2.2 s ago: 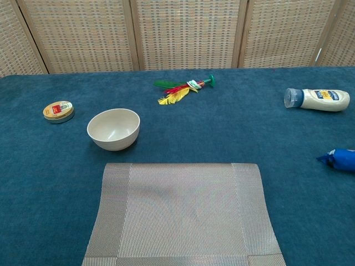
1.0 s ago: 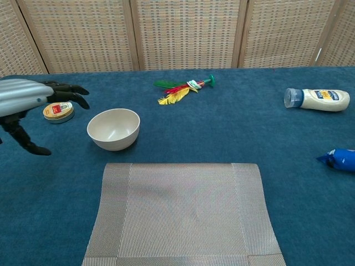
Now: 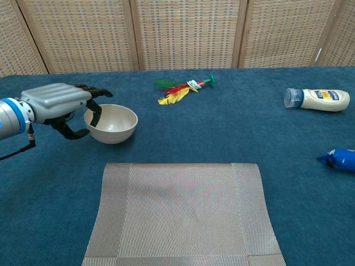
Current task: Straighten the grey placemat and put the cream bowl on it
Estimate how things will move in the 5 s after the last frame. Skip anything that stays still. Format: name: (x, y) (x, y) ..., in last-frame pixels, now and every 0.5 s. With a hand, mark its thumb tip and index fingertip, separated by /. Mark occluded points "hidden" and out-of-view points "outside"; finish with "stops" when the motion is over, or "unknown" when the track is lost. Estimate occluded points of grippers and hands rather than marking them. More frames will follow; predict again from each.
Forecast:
cream bowl: (111, 124) (31, 123) (8, 141) stops
grey placemat: (183, 217) (183, 217) (183, 217) (183, 217) (183, 217) (183, 217) (183, 217) (185, 216) (188, 215) (187, 215) (185, 210)
left robot hand: (88, 131)/(93, 125) (14, 129)/(18, 121) outside (9, 194)/(56, 150) (25, 265)/(98, 239) (50, 265)/(112, 263) (64, 265)/(120, 263) (89, 265)/(126, 261) (114, 265)/(121, 265) (121, 243)/(127, 243) (136, 179)/(141, 178)

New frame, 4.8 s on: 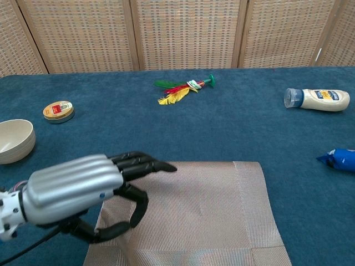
grey placemat: (186, 216) (185, 201) (165, 173) (148, 177) (146, 177) stops
left robot hand: (128, 226)/(133, 226) (149, 109)/(152, 107) (89, 81)/(91, 78) (53, 93)/(46, 55) outside outside outside outside outside outside outside
right robot hand: outside outside outside outside (354, 147)/(345, 84) (339, 195)/(267, 128) (288, 220)/(217, 176) (283, 211)/(221, 175) (263, 206)/(204, 171) (251, 211)/(192, 179) (242, 215)/(185, 186)

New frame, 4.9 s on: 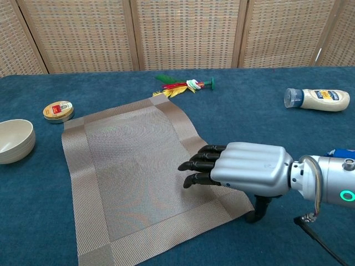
grey placemat: (145, 178) (136, 173) (140, 174) (169, 176) (220, 166) (230, 150) (222, 150) stops
left robot hand: outside outside outside outside outside outside outside outside (64, 149)/(104, 96) (86, 160)/(128, 118) (99, 171)/(140, 133)
right robot hand: (247, 219)/(185, 187) (218, 198)/(185, 185) (225, 195)/(210, 190) (260, 173)/(256, 175) (301, 120)/(296, 122) (296, 77)/(268, 76) (308, 59)/(249, 38) (341, 64)/(295, 3) outside outside outside

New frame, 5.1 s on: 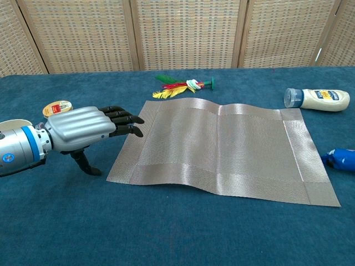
grey placemat: (222, 150) (223, 149) (228, 147) (228, 147) (229, 148) (231, 150) (232, 163) (218, 179) (204, 184) (202, 184) (198, 187)
left robot hand: (100, 173)/(141, 136) (113, 171)/(151, 140) (125, 166)/(156, 145) (128, 163)/(143, 158) (132, 162)/(136, 164) (139, 166)/(144, 167) (142, 195)/(148, 197) (119, 222)/(124, 227) (85, 211)/(89, 216) (79, 198)/(83, 203) (59, 212)/(94, 194)

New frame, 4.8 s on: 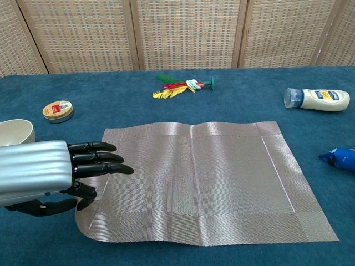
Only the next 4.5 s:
cream bowl: (9, 141) (9, 141) (9, 141) (9, 141) (10, 140) (10, 125) (84, 115) (156, 148) (183, 153) (187, 153)
left robot hand: (75, 203)/(79, 208) (41, 222)/(112, 178) (3, 153)/(40, 115) outside outside outside (60, 136)/(60, 130) (129, 166)/(130, 160) (156, 167)/(161, 162) (139, 139)/(161, 91)

